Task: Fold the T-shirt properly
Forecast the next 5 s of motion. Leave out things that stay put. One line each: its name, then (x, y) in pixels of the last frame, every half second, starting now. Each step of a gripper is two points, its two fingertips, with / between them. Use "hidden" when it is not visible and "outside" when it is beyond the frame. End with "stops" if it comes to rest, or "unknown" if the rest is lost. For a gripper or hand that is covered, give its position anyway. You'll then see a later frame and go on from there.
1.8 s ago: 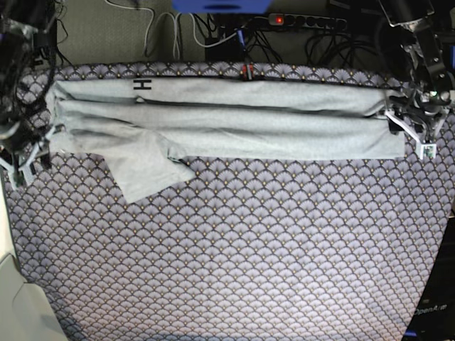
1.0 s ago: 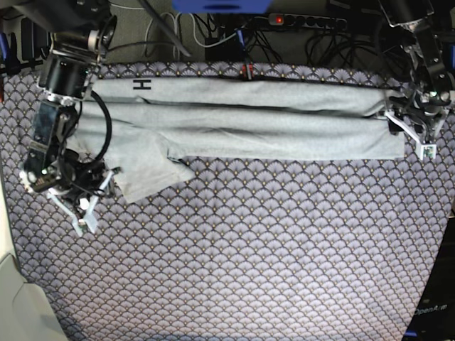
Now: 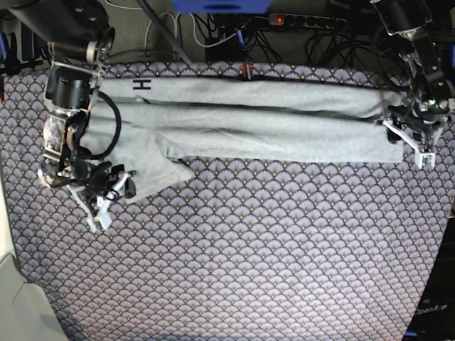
robot's left gripper: (411, 138)/(390, 139) (411, 137)/(390, 138) (411, 137)/(390, 138) (411, 136)/(389, 137) (411, 136)/(389, 137) (410, 134)/(389, 135) (410, 134)/(389, 135) (411, 134)/(389, 135) (407, 137)/(387, 139) (388, 138)/(387, 138) (388, 138)/(387, 138)
robot's right gripper: (135, 190)/(123, 192) (134, 187)/(133, 187) (109, 180)/(108, 180) (106, 138)/(105, 139) (81, 123)/(79, 124) (89, 115)/(87, 116) (92, 115)/(80, 120) (78, 117)/(67, 120) stops

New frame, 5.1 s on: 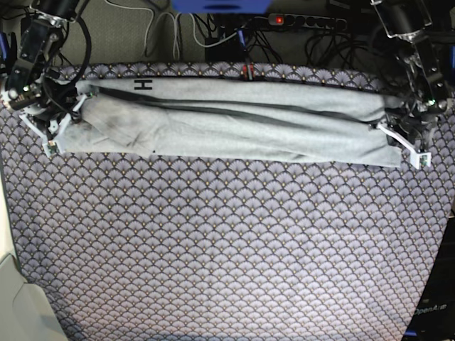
light grey T-shirt: (222, 121) (220, 120) (219, 120) (219, 120) (218, 120) (216, 120) (213, 120) (206, 120) (190, 119) (180, 119) (176, 119)
robot's left gripper: (388, 137)/(387, 137) (403, 132)/(373, 129) (401, 133)/(370, 129) (395, 131)/(366, 128) (394, 132)/(365, 128) (376, 130)/(372, 130) (378, 143)/(374, 143) (332, 149)/(328, 148) (268, 153)/(263, 152) (238, 146)/(234, 144) (226, 149)/(222, 148)

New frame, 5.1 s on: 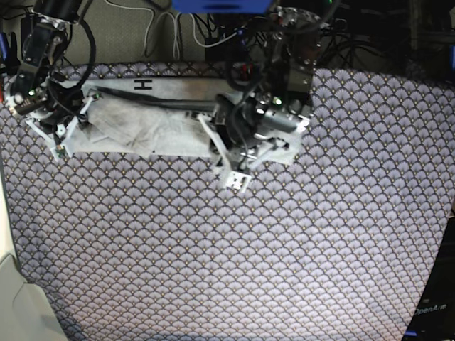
robot's left gripper: (217, 147)/(213, 145) (207, 143)/(201, 141) (204, 137)/(193, 133) (195, 142)/(184, 138) (214, 151)/(164, 134) (235, 156)/(185, 146) (223, 159)/(176, 146) (212, 167)/(167, 149) (210, 167)/(166, 147) (208, 155)/(166, 135) (208, 155)/(166, 135)

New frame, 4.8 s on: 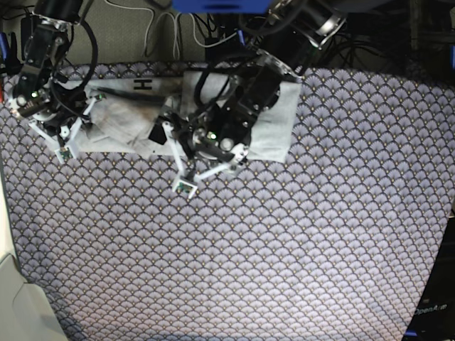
robot's left gripper: (208, 155)/(166, 135) (208, 155)/(166, 135) (194, 151)/(180, 144) (191, 160)/(178, 153) (188, 150)/(188, 150) (188, 159)/(188, 159) (186, 174)/(185, 173) (174, 181)/(173, 181) (172, 165)/(171, 165) (180, 163)/(150, 152) (267, 184)/(238, 190)
robot's right gripper: (90, 122)/(78, 126) (90, 122)/(78, 126) (90, 122)/(78, 126) (90, 122)/(78, 126) (90, 122)/(78, 126) (90, 123)/(78, 127) (90, 123)/(78, 127) (90, 123)/(78, 127) (89, 126)/(78, 130) (89, 126)/(78, 130) (70, 135)/(59, 138)

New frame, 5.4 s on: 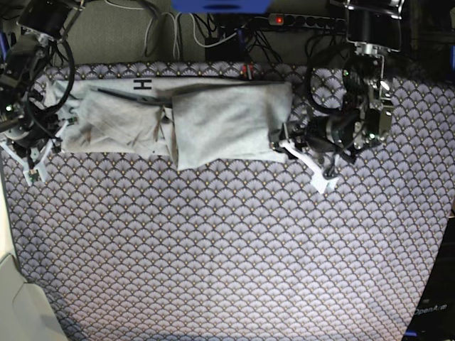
light grey T-shirt: (172, 119) (172, 119) (172, 119) (172, 119) (172, 119) (172, 119) (172, 120) (173, 120) (180, 120) (194, 121) (211, 123)
robot's left gripper: (280, 144)/(270, 145) (280, 148)/(270, 150) (281, 145)/(271, 146) (282, 141)/(272, 143) (285, 141)/(275, 143) (323, 148)/(313, 150) (343, 140)/(334, 143) (345, 130)/(335, 133) (352, 127)/(343, 129) (381, 115)/(372, 119) (384, 100)/(375, 103)
robot's right gripper: (59, 148)/(47, 151) (58, 142)/(41, 147) (61, 130)/(41, 133) (59, 128)/(39, 129) (70, 117)/(50, 118) (75, 111)/(56, 112) (67, 112)/(65, 112) (62, 124)/(60, 124) (93, 120)/(91, 121) (139, 135)/(137, 136) (217, 125)/(215, 126)

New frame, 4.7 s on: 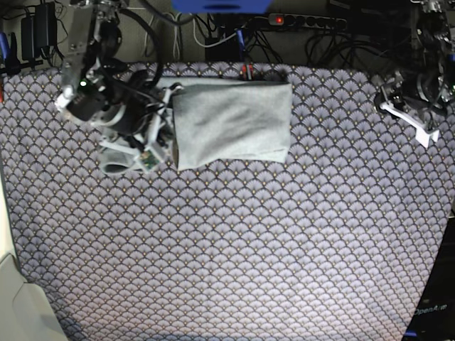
light grey T-shirt: (199, 121) (220, 124) (227, 123) (234, 121) (236, 121) (237, 121) (238, 120) (240, 119) stops
robot's left gripper: (385, 106)/(375, 109) (383, 97)/(374, 101) (371, 103)/(361, 106) (372, 104)/(362, 107) (372, 103)/(362, 106) (381, 103)/(372, 107) (392, 100)/(383, 104) (392, 100)/(383, 104) (392, 96)/(383, 100) (390, 85)/(381, 89) (389, 85)/(380, 89)
robot's right gripper: (170, 135)/(168, 137) (236, 125)/(234, 127) (276, 118)/(275, 120) (288, 108)/(287, 110) (300, 100)/(290, 119) (272, 130)/(260, 150) (232, 145)/(231, 146) (258, 103)/(257, 104) (267, 121)/(267, 122) (281, 117)/(280, 119) (297, 110)/(297, 112)

